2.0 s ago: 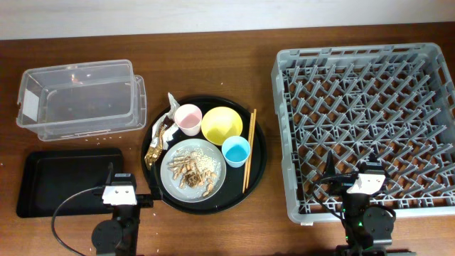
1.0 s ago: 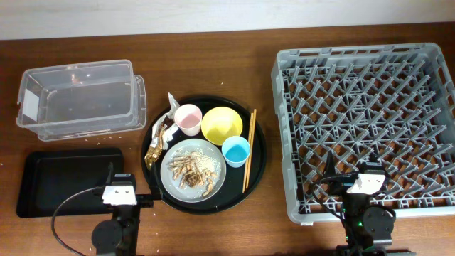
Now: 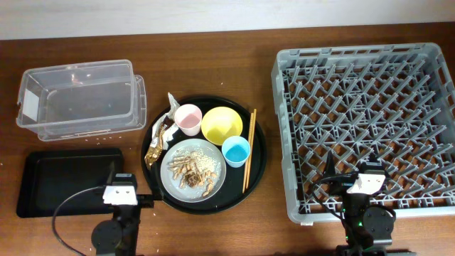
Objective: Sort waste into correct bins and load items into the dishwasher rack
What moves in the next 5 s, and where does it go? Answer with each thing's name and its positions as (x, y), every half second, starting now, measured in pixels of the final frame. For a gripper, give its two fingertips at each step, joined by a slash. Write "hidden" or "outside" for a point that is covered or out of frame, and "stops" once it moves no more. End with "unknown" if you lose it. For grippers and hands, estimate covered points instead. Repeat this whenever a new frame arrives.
gold and brown wrapper: (156, 144) (156, 144) (156, 144) (156, 144) (156, 144) (156, 144) (152, 143) (121, 123) hidden (103, 90) (103, 90)
robot's left gripper: (115, 163)/(154, 163) (159, 159)/(192, 185) (156, 142)/(187, 156) (146, 137)/(170, 137) (151, 133)/(165, 134) (155, 131)/(164, 131) (163, 136)/(163, 136) (109, 60)/(109, 60) (86, 77)/(108, 59) (144, 117)/(166, 115) (158, 115)/(159, 115)

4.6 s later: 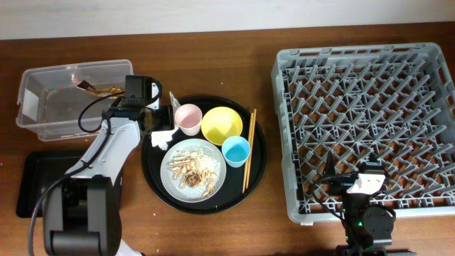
white paper napkin: (165, 124) (159, 124) (150, 121) (126, 108) (102, 95) (95, 103) stops
robot's left gripper: (149, 118)/(171, 117) (160, 115)/(160, 115) (150, 103)/(150, 103) (142, 78)/(142, 78) (72, 71)/(72, 71) (99, 79)/(114, 71) (153, 105)/(168, 101) (156, 114)/(171, 110) (154, 119)/(168, 115) (160, 119)/(172, 115) (169, 118)/(176, 115)

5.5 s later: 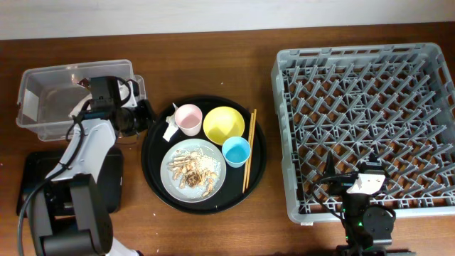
small white tissue scrap: (171, 125) (171, 125) (147, 112) (107, 90) stops
blue cup: (236, 151) (236, 151) (236, 151) (236, 151) (236, 151) (236, 151) (236, 151) (236, 151) (272, 131) (337, 102) (359, 106)
wooden chopstick: (247, 153) (247, 153) (247, 153) (247, 153) (247, 153) (247, 153) (247, 153) (247, 153) (245, 149) (242, 144) (242, 144)
robot's left gripper: (155, 115)/(156, 114) (160, 119)/(172, 113) (171, 116)/(171, 116) (65, 98)/(78, 85) (72, 161)/(91, 130) (54, 171)/(75, 137) stops
robot's right gripper: (331, 152)/(370, 154) (331, 152)/(370, 154) (331, 152)/(370, 154) (331, 152)/(370, 154) (331, 152)/(370, 154) (297, 171)/(303, 163) (234, 139)/(272, 132) (210, 156)/(231, 148) (232, 157)/(232, 157) (345, 94)/(345, 94) (370, 97)/(370, 98)

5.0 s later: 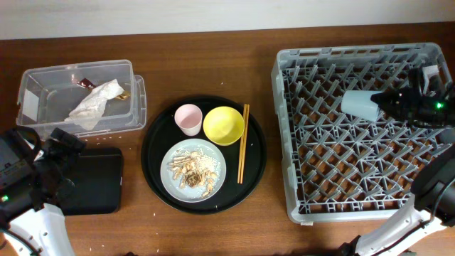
blue cup: (360, 105) (348, 120) (360, 130) (365, 135) stops
pink cup: (188, 119) (188, 119) (188, 119) (188, 119) hidden hidden hidden (174, 124) hidden (292, 58) (331, 149)
robot's right gripper: (371, 98)/(371, 98) (359, 113)/(359, 114) (398, 123)/(403, 129) (195, 140)/(216, 131) (168, 127)/(182, 118) (160, 102)/(163, 100) (175, 132)/(185, 126) (163, 135)/(176, 123) (171, 132)/(171, 132) (303, 66)/(304, 66) (342, 143)/(342, 143)

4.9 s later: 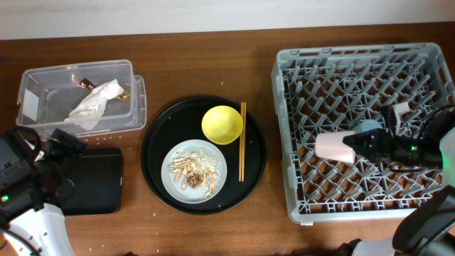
pink cup: (335, 146) (317, 161) (330, 165) (330, 167) (331, 174) (331, 176) (331, 176) (331, 176) (332, 176) (333, 177) hidden
yellow bowl: (222, 125) (222, 125) (222, 125) (222, 125) (222, 125) (222, 125) (248, 129) (282, 133) (303, 144) (314, 158) (314, 158)
wooden chopstick: (244, 142) (244, 142) (244, 142) (244, 142) (244, 142) (244, 142) (236, 135) (225, 127) (221, 124) stops
wooden chopstick: (241, 142) (241, 142) (241, 142) (241, 142) (241, 142) (241, 142) (228, 140) (212, 139) (205, 139) stops
grey plate with food scraps: (194, 171) (194, 171) (194, 171) (194, 171) (194, 171) (194, 171) (198, 173) (204, 176) stops
robot's right gripper: (344, 140)/(344, 140) (327, 155)/(327, 155) (321, 156)/(321, 156) (334, 155)/(336, 159) (279, 143)/(295, 140) (196, 115)/(208, 112) (191, 118)/(192, 117) (291, 108)/(291, 108) (319, 122)/(319, 125) (304, 127)/(314, 128) (217, 119)/(232, 112)

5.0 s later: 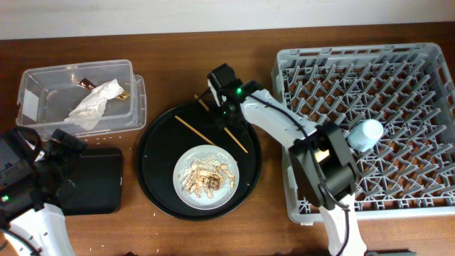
wooden chopstick: (221, 124) (225, 123) (294, 98) (293, 103) stops
wooden chopstick: (205, 139) (205, 139) (205, 139) (205, 139) (220, 132) (291, 101) (295, 102) stops
grey plate with food scraps: (206, 177) (206, 177) (206, 177) (206, 177) (205, 178) (198, 185) stops
robot's left gripper: (55, 174)/(76, 139) (55, 174)/(76, 139) (55, 174)/(76, 139) (55, 174)/(76, 139) (55, 174)/(76, 139) (55, 174)/(76, 139) (55, 174)/(76, 139) (55, 174)/(76, 139) (165, 165)/(193, 156) (205, 175)/(240, 179) (221, 178)/(247, 183)
robot's right gripper: (217, 119)/(232, 112) (224, 122)/(224, 122) (295, 86)/(300, 85) (189, 104)/(199, 98) (190, 136)/(195, 132) (296, 74)/(296, 74) (285, 84)/(298, 83) (302, 102)/(343, 101) (364, 95)/(406, 108) stops

